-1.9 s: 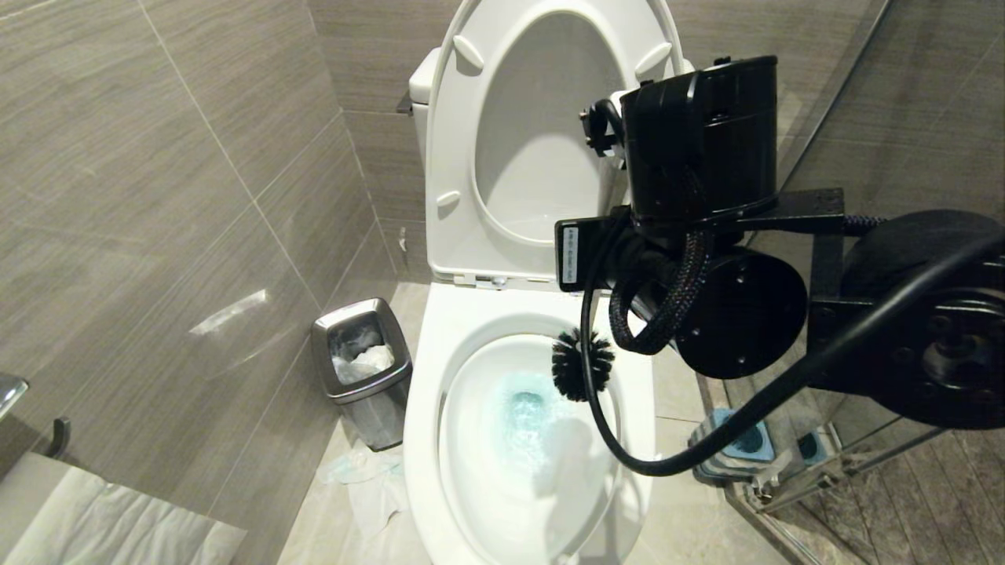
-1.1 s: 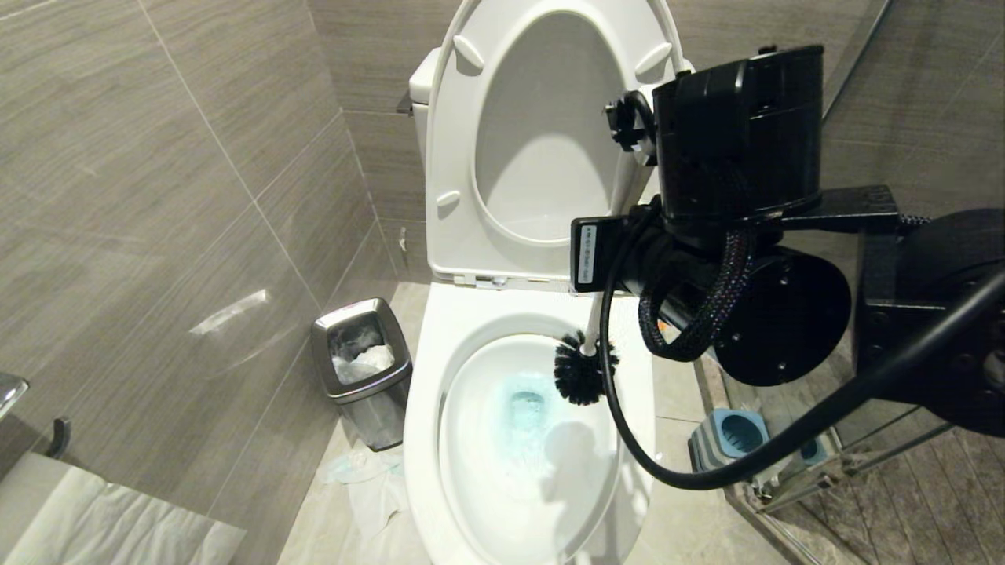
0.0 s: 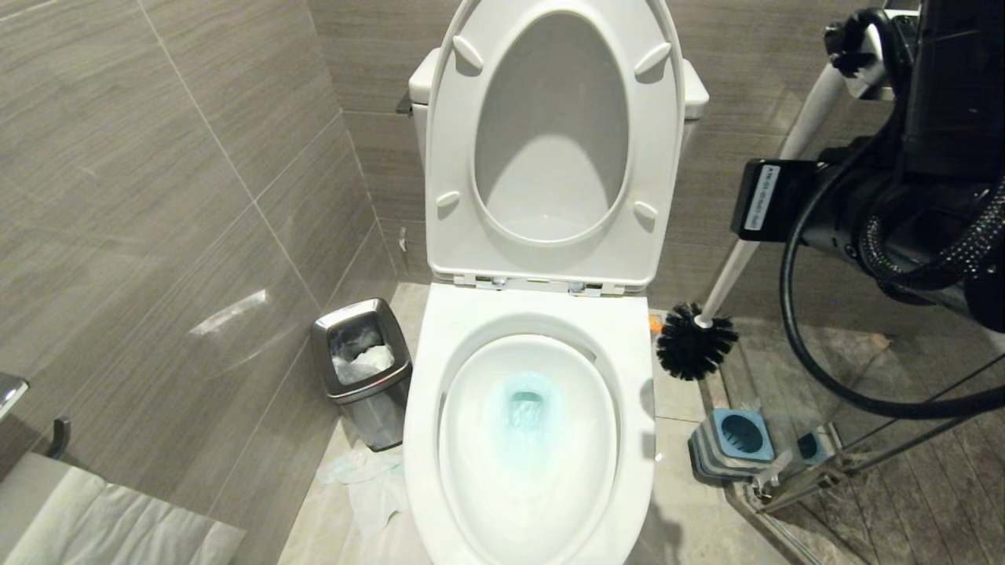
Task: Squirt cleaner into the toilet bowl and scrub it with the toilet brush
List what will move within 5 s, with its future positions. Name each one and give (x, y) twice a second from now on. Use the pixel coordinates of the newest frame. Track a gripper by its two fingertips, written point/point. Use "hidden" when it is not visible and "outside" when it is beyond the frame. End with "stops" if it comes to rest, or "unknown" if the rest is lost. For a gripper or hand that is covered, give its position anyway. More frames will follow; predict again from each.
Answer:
toilet brush with white handle and black bristles: (766, 210) (849, 262) (899, 295) (875, 317) (842, 345) (835, 362) (829, 372) (817, 371) (802, 375) (791, 379) (789, 375)
robot's right gripper: (759, 185)/(777, 186) (857, 230)/(875, 233) (909, 259)/(925, 262) (891, 280)/(905, 283) (853, 308)/(866, 310) (842, 328)/(854, 330) (838, 335)/(851, 337) (828, 337)/(840, 339) (812, 343)/(823, 345) (803, 348)/(814, 350) (800, 349)/(810, 351)

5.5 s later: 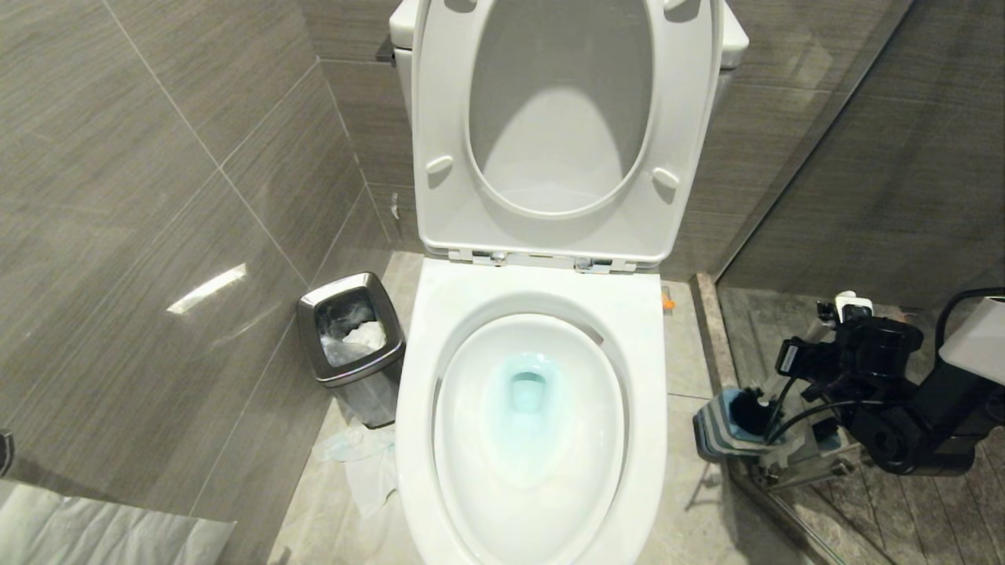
toilet brush with white handle and black bristles: (787, 369) (785, 369) (786, 367) (783, 374) (784, 378) (786, 378) (789, 379) (791, 384) (791, 389) stops
robot's right gripper: (798, 343)/(809, 345) (797, 346)/(808, 348) (795, 336)/(805, 337) (785, 358)/(795, 359) (785, 362)/(795, 363) (788, 358)/(798, 359) (793, 359)/(803, 360) (773, 357)/(816, 359) (778, 379)/(837, 380) (797, 410)/(869, 411) (817, 401)/(891, 400)

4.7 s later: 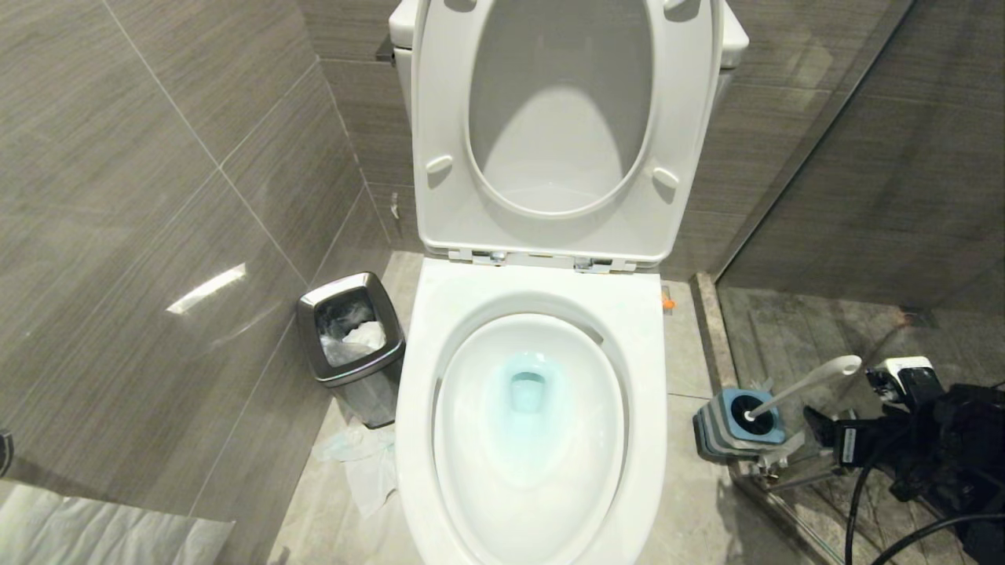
robot's right gripper: (808, 410)/(885, 410) (836, 410)/(889, 406) (872, 377)/(874, 377) (895, 330)/(896, 330) (947, 342)/(949, 341) (999, 364)/(1001, 363) outside outside outside stops

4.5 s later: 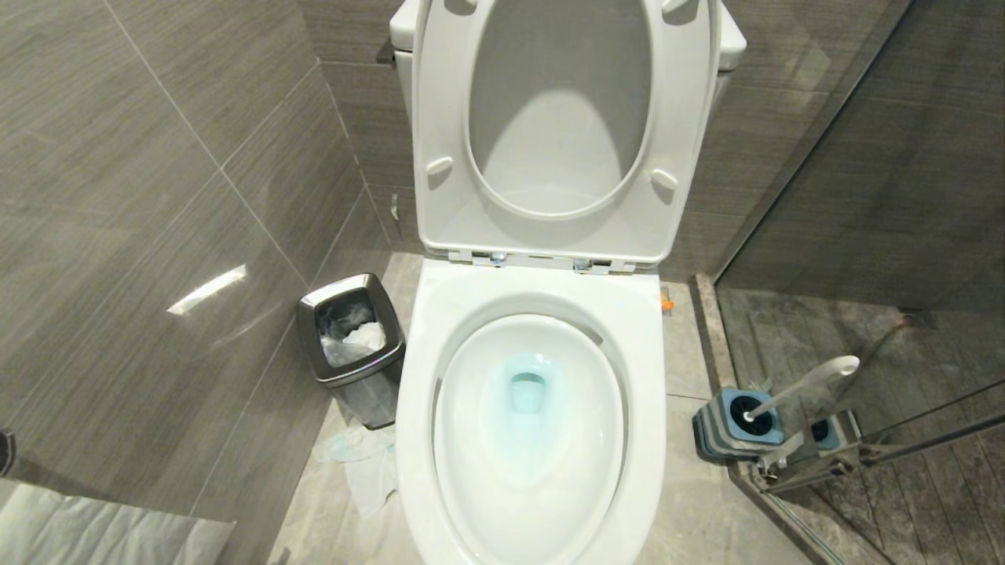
robot's left gripper: outside outside outside outside outside outside (46, 26)/(49, 26) outside outside outside outside

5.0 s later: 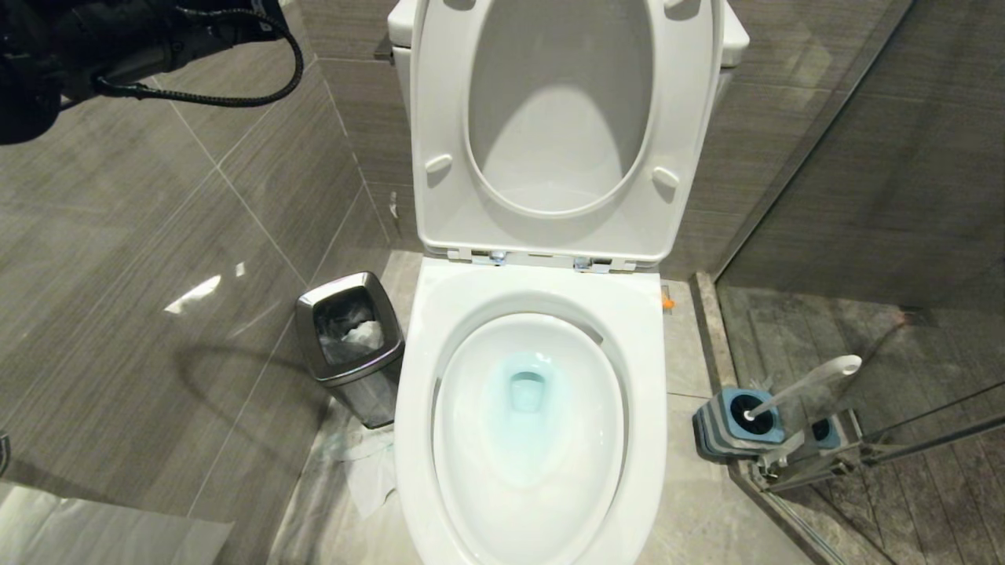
toilet brush with white handle and black bristles: (791, 392) (793, 391) (800, 387) (813, 378) (817, 375) (832, 367) (837, 365) (850, 361) (850, 361) (855, 360) (879, 353)

